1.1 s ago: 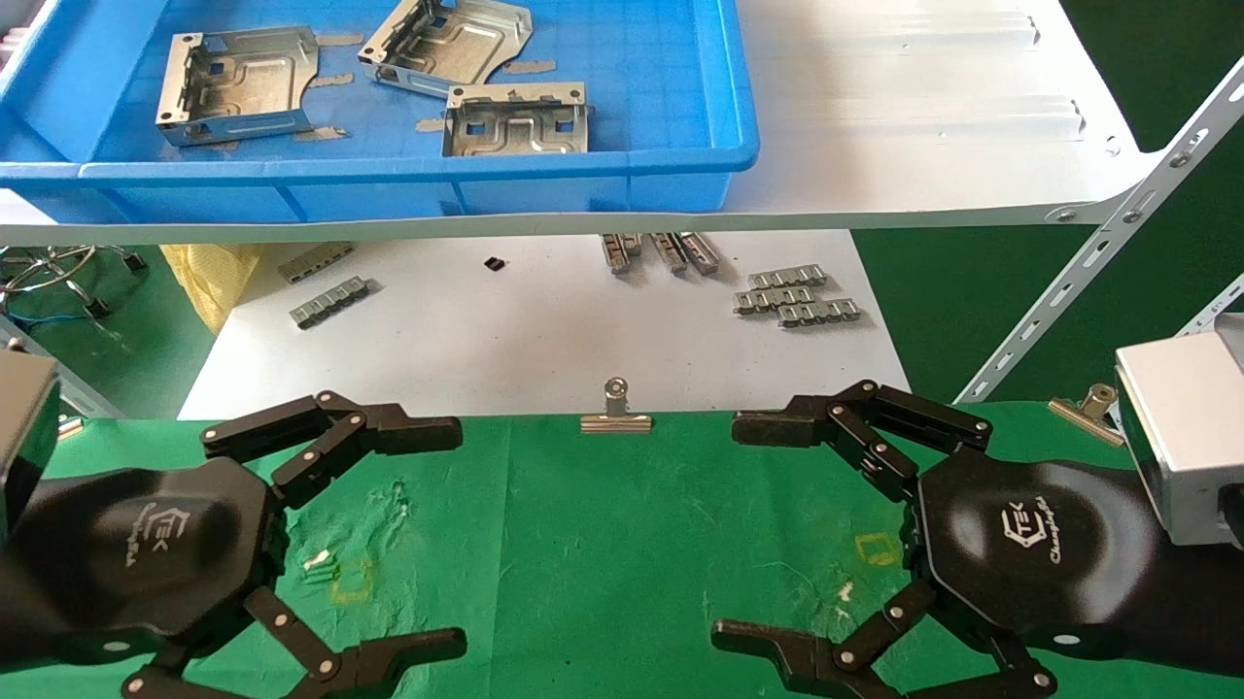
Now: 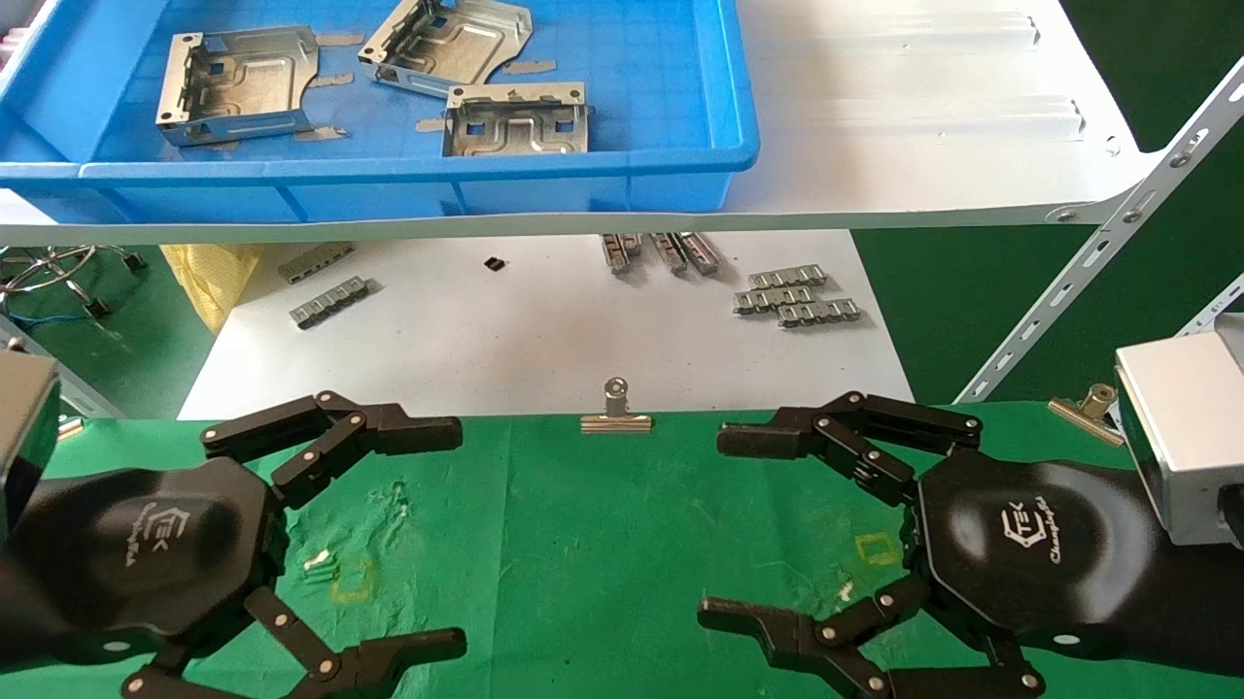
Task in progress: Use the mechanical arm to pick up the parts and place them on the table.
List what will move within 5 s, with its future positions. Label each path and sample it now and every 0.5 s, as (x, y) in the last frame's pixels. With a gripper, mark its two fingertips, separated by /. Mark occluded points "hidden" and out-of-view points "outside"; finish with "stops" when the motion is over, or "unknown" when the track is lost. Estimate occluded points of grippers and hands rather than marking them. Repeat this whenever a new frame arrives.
stamped metal bracket: (445, 43) (445, 43) (445, 43) (445, 43) (447, 43) (448, 43) (448, 41) (446, 38) (458, 117) (474, 218) (424, 375)
robot's left gripper: (459, 616)/(455, 443) (459, 616)/(455, 443) (460, 562)/(452, 394) (483, 117)/(429, 29) outside (427, 9)/outside (423, 27)/outside (412, 0)/outside outside (466, 103)/(461, 85) (356, 369)/(356, 353)
robot's right gripper: (717, 623)/(722, 443) (697, 578)/(702, 474) (691, 538)/(692, 507) (690, 528)/(691, 517) (690, 528)/(691, 517) (691, 537)/(692, 509) (697, 576)/(702, 476) (716, 622)/(722, 444) (727, 640)/(731, 433) stops

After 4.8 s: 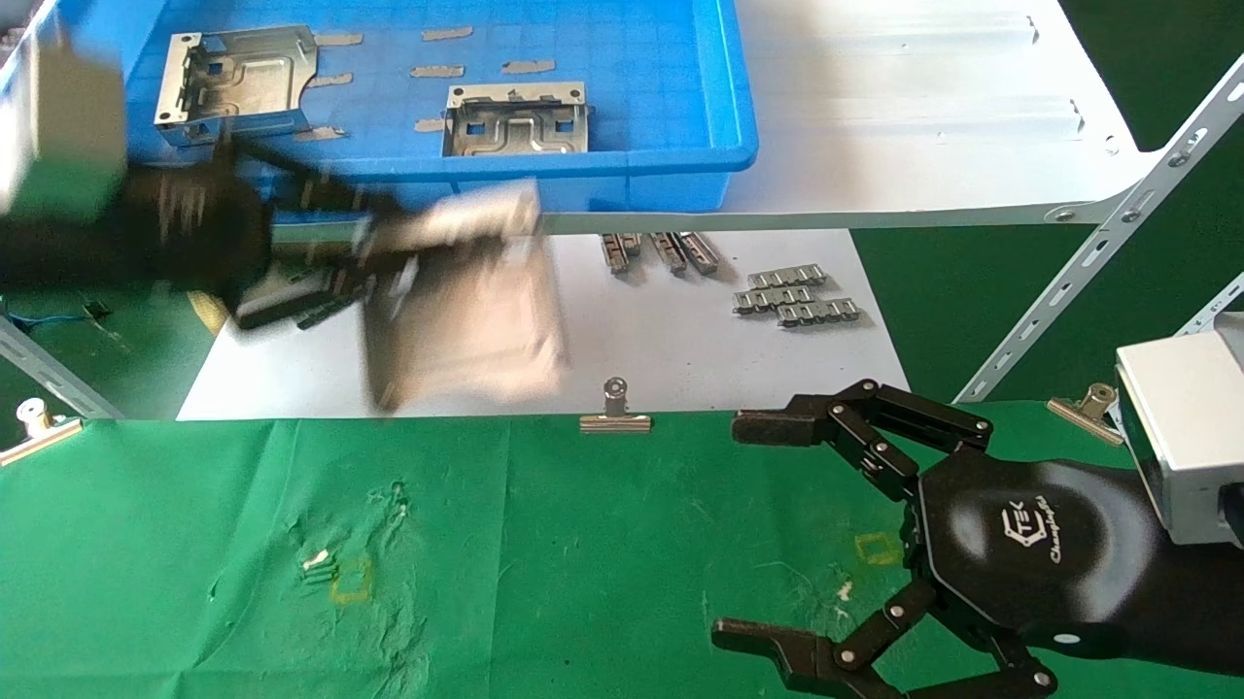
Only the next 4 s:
stamped metal bracket: (463, 297) (380, 464) (333, 578) (334, 600) stops
robot's left gripper: (410, 246)/(407, 228) (324, 463)/(325, 448) (333, 526)/(335, 511) (348, 488)/(348, 455) (349, 462)/(339, 394) (368, 475)/(354, 384) (408, 483)/(392, 379) (436, 504)/(421, 386) (454, 562)/(444, 414)

